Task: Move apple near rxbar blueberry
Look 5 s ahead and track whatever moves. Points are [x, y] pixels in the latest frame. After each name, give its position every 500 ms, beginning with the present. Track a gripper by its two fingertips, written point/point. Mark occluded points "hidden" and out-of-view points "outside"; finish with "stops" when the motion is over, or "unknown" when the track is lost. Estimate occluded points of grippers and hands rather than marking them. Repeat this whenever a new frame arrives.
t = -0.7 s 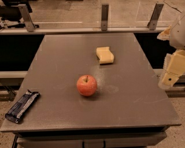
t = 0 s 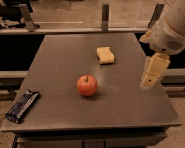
red apple: [87, 86] [87, 86] [87, 86] [87, 86] [87, 86] [72, 81] [56, 75] [42, 79] [38, 82] stops
robot gripper: [144, 87]/[140, 40] [117, 94]/[112, 50] [90, 100]/[84, 60] [85, 103]/[80, 70] [83, 98]/[79, 78] [68, 92]/[64, 74] [53, 86]/[48, 69] [39, 89]/[33, 73] [35, 92]/[29, 75] [37, 95]/[30, 72] [42, 99]/[31, 65]

